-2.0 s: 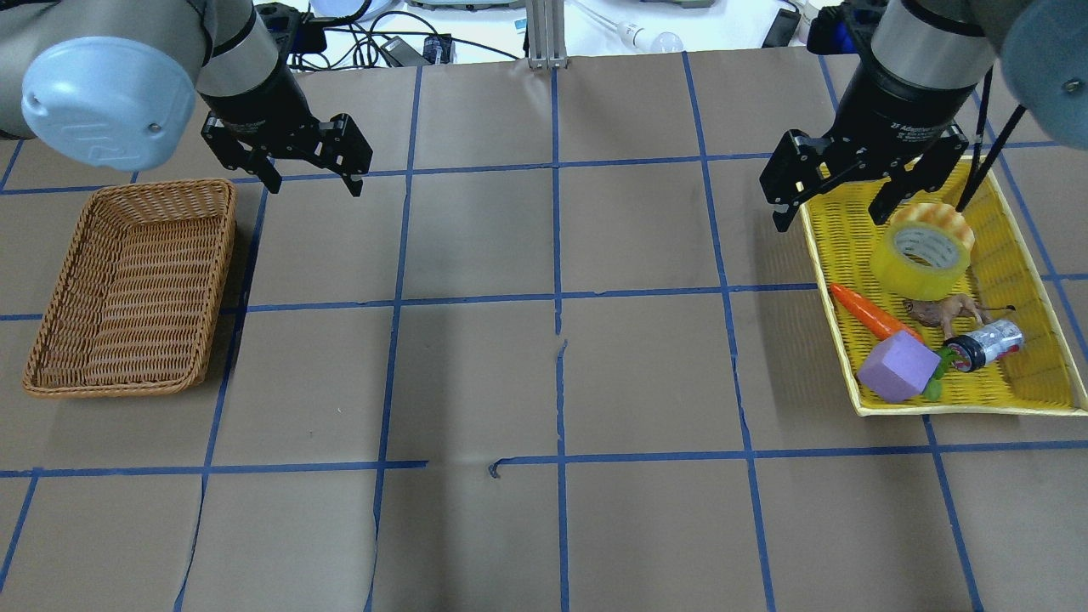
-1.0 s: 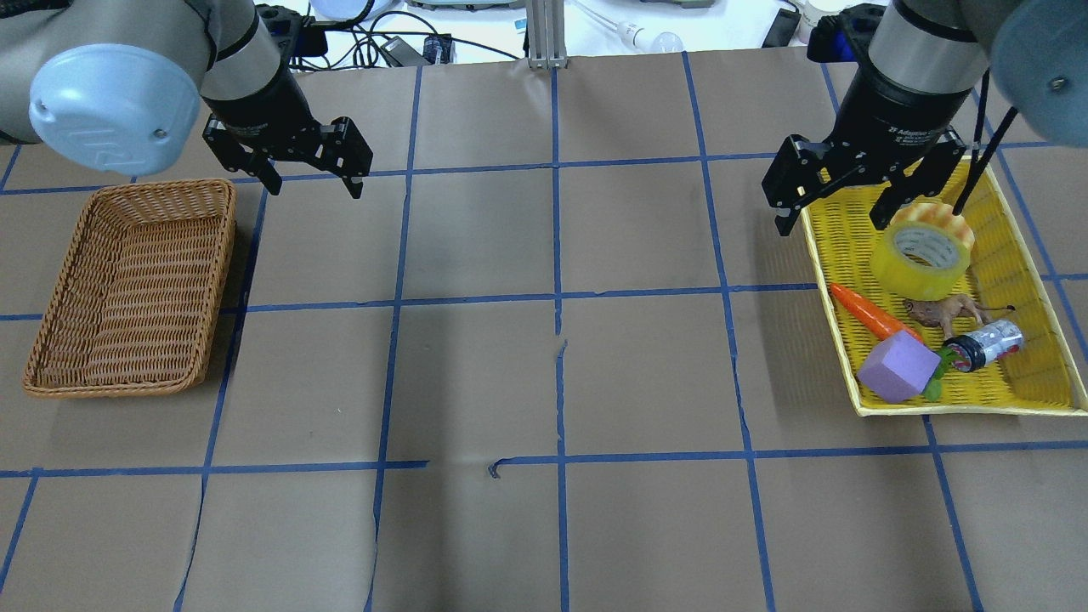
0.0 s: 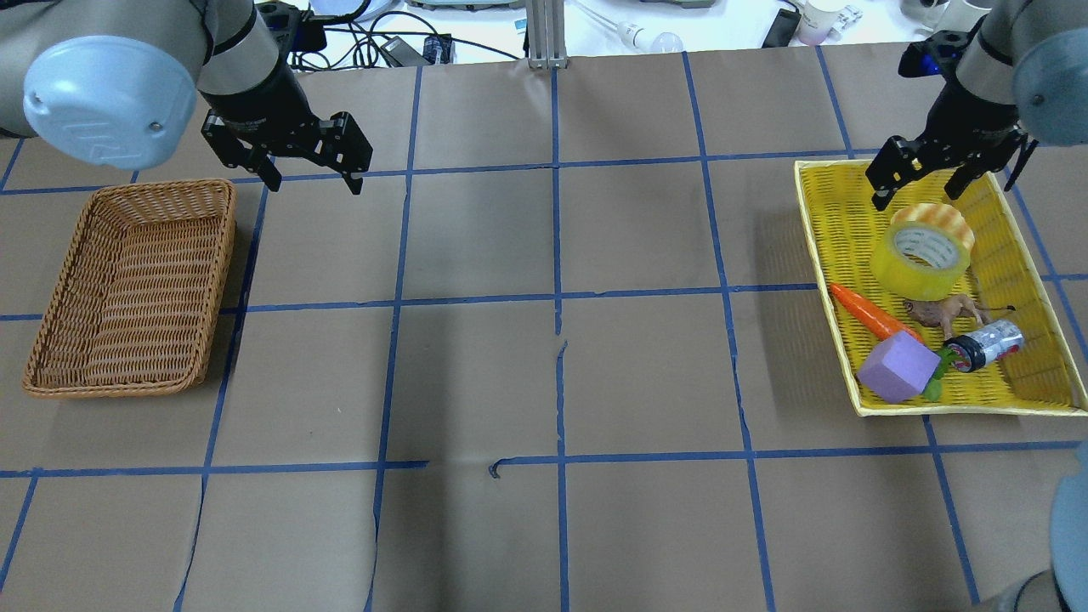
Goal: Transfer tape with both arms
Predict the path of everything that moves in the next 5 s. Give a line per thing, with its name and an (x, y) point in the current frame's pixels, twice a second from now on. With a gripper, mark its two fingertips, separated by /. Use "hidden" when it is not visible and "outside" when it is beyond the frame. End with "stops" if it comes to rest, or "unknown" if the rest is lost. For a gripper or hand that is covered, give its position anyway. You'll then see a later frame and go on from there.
yellow tape roll: (920, 260) (920, 260) (928, 265) (897, 229) (826, 201) (620, 263) (517, 335) (510, 360) stops
robot's left gripper: (281, 185)/(356, 188) (282, 186)/(357, 188) (285, 188)/(359, 190) (286, 190)/(360, 191) (287, 190)/(361, 192) (288, 190)/(361, 192) (289, 191)/(362, 192) (290, 193)/(364, 194) (314, 200)/(385, 197) (402, 253)/(472, 248) (443, 306)/(505, 304)
robot's right gripper: (881, 202)/(949, 192) (878, 253)/(937, 241) (886, 269)/(913, 264) (910, 228)/(925, 225) (781, 192)/(798, 191) (580, 245)/(596, 248) (479, 314)/(493, 318) (475, 324)/(510, 336) (573, 237)/(641, 251) (693, 200)/(768, 205) (715, 207)/(794, 210)

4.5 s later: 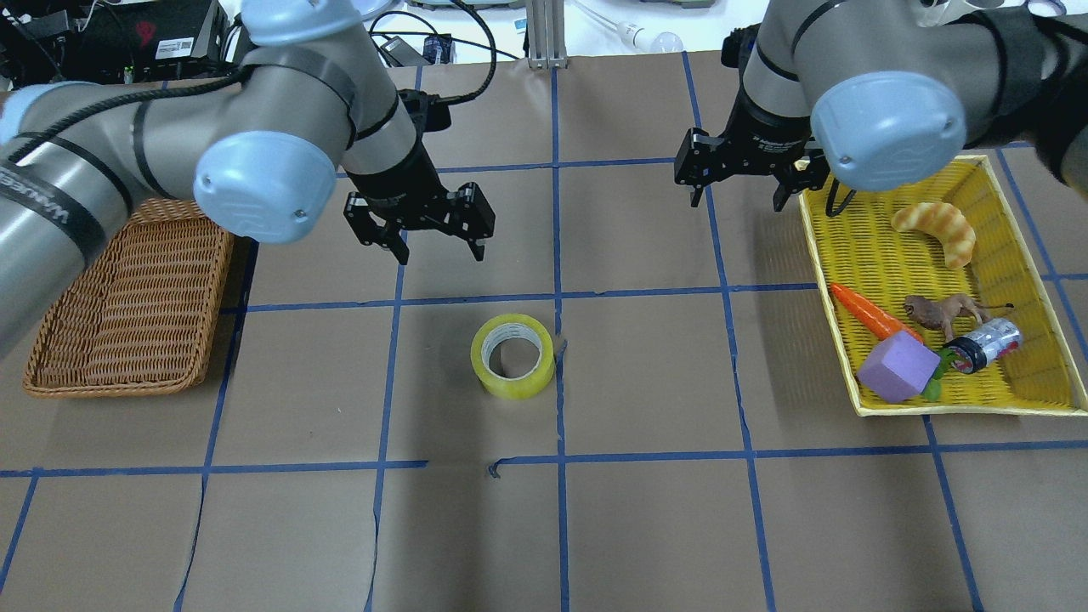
yellow tape roll: (512, 355) (509, 357) (506, 358) (507, 358) (511, 357) (514, 356) (514, 346) (467, 322) (326, 291) (166, 297) (104, 305)
robot's left gripper: (406, 257)/(475, 252) (444, 308)/(506, 305) (460, 335)/(512, 334) (478, 342)/(507, 340) (467, 332)/(520, 324) (464, 364)/(514, 357) (476, 355)/(497, 352) (444, 330)/(458, 328) (288, 291)/(302, 290) (112, 301)/(126, 302) (66, 299)/(79, 301)
robot's right gripper: (696, 200)/(771, 205) (716, 208)/(794, 211) stops

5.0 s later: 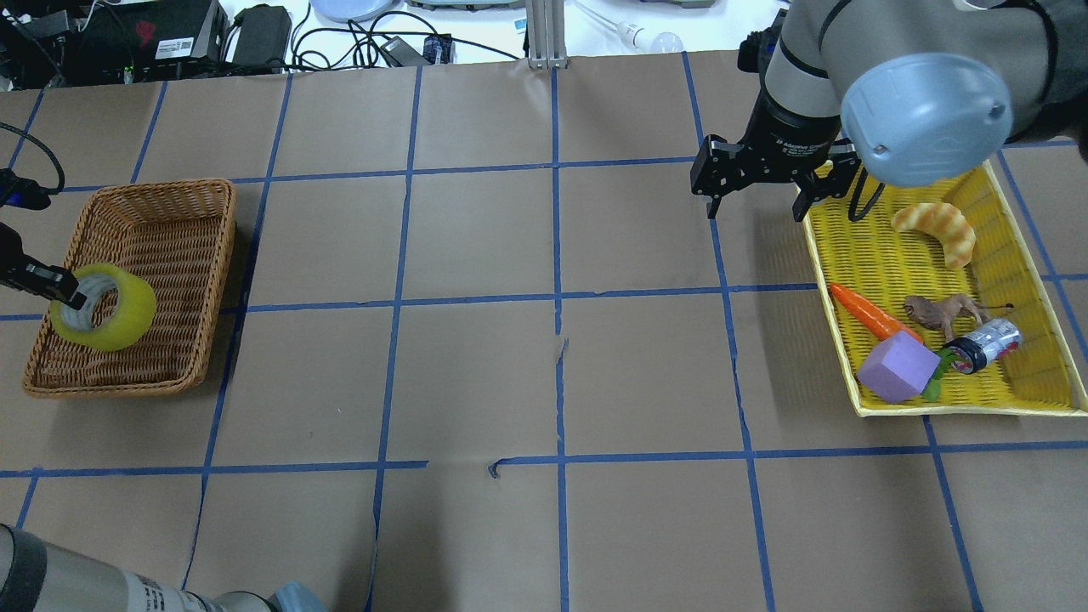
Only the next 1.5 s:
yellow tape roll: (102, 306) (137, 297) stops
robot's left gripper: (65, 300)/(78, 302) (94, 288)/(110, 290) (102, 239)/(148, 248) (155, 194)/(214, 193)
robot's right gripper: (714, 212)/(793, 214) (714, 212)/(793, 214) (729, 203)/(811, 205) (742, 203)/(830, 205)

